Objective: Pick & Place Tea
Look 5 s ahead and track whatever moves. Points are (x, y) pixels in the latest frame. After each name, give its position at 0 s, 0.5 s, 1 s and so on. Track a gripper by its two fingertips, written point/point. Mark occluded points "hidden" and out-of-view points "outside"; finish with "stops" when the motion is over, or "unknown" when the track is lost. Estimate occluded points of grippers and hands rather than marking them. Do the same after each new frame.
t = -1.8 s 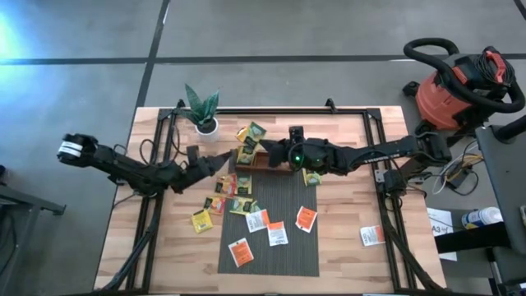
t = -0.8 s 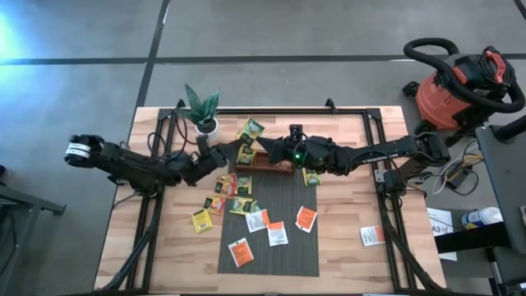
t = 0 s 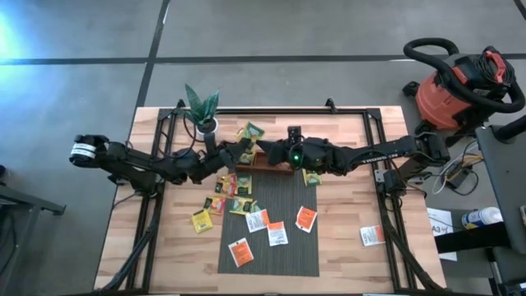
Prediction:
green and yellow tea bag: (251, 135) (246, 146) (248, 158) (254, 161) (256, 160) (256, 160) (253, 158) (246, 147) (239, 142) (238, 144) (237, 146)
robot's left gripper: (250, 139)/(251, 139) (249, 143)/(249, 143) (237, 165)/(237, 165) (250, 163)/(250, 163) (254, 162)/(254, 163) (253, 162)/(253, 163) (242, 151)/(244, 157) (228, 145)/(230, 150) (228, 147)/(229, 150) (228, 140)/(229, 143) (232, 144)/(233, 148)
robot's right gripper: (257, 141)/(257, 141) (258, 153)/(258, 153) (265, 173)/(265, 168) (254, 167)/(255, 159) (255, 165)/(256, 161) (257, 165)/(257, 164) (257, 164)/(257, 164) (246, 150)/(246, 150) (241, 142)/(241, 142) (239, 143)/(239, 143) (239, 148)/(239, 148)

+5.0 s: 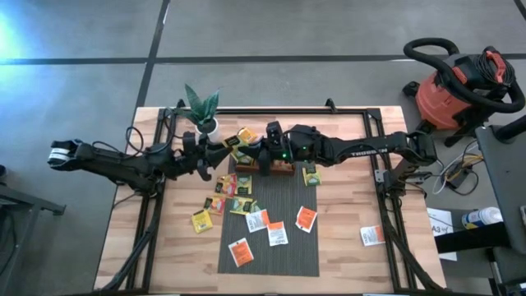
green and yellow tea bag: (237, 146) (240, 153) (242, 160) (242, 164) (247, 161) (246, 156) stops
robot's left gripper: (232, 144)/(233, 148) (234, 147)/(234, 147) (237, 156)/(237, 156) (240, 161)/(240, 161) (246, 164)/(246, 164) (245, 162)/(245, 162) (245, 162)/(245, 162) (231, 156)/(234, 161) (213, 159)/(217, 164) (210, 158)/(214, 163) (209, 156)/(213, 161)
robot's right gripper: (239, 148)/(239, 148) (241, 153)/(242, 152) (256, 170)/(258, 162) (257, 158)/(258, 149) (253, 163)/(252, 155) (250, 166)/(250, 159) (250, 163)/(250, 163) (252, 152)/(252, 152) (248, 155)/(248, 155) (250, 154)/(250, 154) (252, 158)/(252, 158)

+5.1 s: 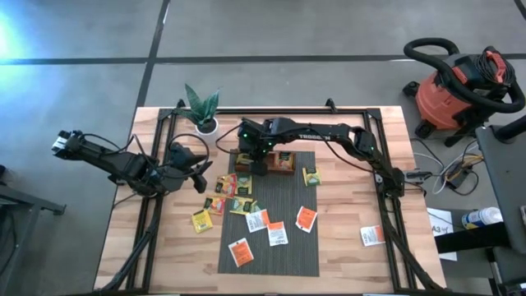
robot's left gripper: (208, 156)/(213, 161) (208, 156)/(212, 161) (208, 156)/(212, 161) (208, 156)/(213, 161) (215, 165)/(219, 170) (231, 167)/(233, 171) (276, 181)/(278, 186) (307, 189)/(310, 194) (307, 185)/(310, 190) stops
robot's right gripper: (250, 158)/(250, 158) (247, 155)/(247, 155) (243, 152)/(243, 149) (255, 152)/(256, 146) (298, 168)/(301, 164) (322, 175)/(326, 172) (318, 168)/(322, 165) (316, 171)/(318, 169) (314, 174)/(316, 172) stops

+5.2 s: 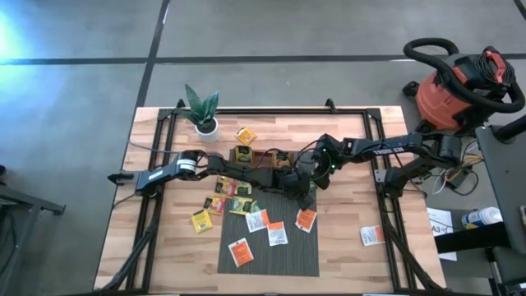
green and yellow tea bag: (311, 178) (311, 178) (311, 179) (310, 180) (308, 181) (307, 182) (307, 183) (305, 184) stops

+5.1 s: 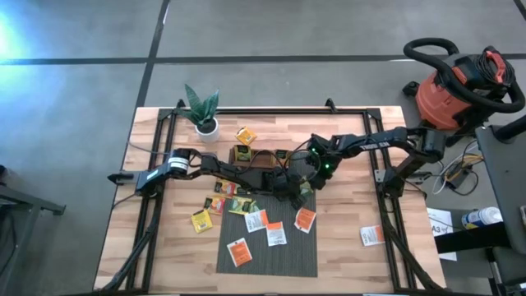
green and yellow tea bag: (304, 187) (304, 187) (304, 187) (304, 187) (303, 187) (302, 186) (301, 180) (294, 169) (277, 154) (242, 151) (241, 151)
robot's left gripper: (296, 186)/(299, 191) (296, 186)/(300, 190) (296, 186)/(300, 190) (296, 186)/(300, 190) (297, 186)/(300, 190) (296, 186)/(300, 190) (297, 185)/(300, 190) (290, 174)/(294, 179) (246, 148)/(252, 151) (212, 156)/(217, 157) (199, 152)/(204, 154)
robot's right gripper: (311, 189)/(313, 186) (308, 192)/(310, 189) (310, 190)/(313, 187) (309, 190)/(312, 187) (308, 194)/(310, 191) (305, 192)/(307, 189) (305, 187)/(305, 187) (303, 175)/(303, 175) (279, 160)/(279, 160) (247, 155)/(247, 155) (243, 150)/(243, 150)

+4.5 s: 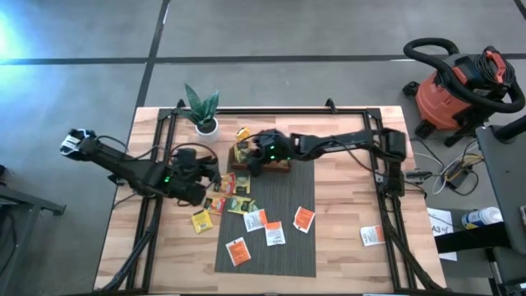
robot's left gripper: (212, 156)/(217, 157) (199, 152)/(204, 154) (196, 151)/(200, 153) (196, 150)/(200, 153) (196, 151)/(201, 153) (198, 152)/(203, 154) (201, 154)/(206, 156) (202, 154)/(207, 156) (210, 160)/(214, 160) (218, 157)/(222, 156) (218, 157)/(225, 156)
robot's right gripper: (247, 155)/(247, 155) (243, 150)/(243, 150) (245, 153)/(245, 153) (242, 155)/(247, 152) (244, 154)/(249, 151) (239, 171)/(241, 168) (239, 163)/(240, 160) (237, 160)/(239, 158) (238, 160)/(240, 156) (248, 166)/(250, 163) (253, 168)/(255, 164)

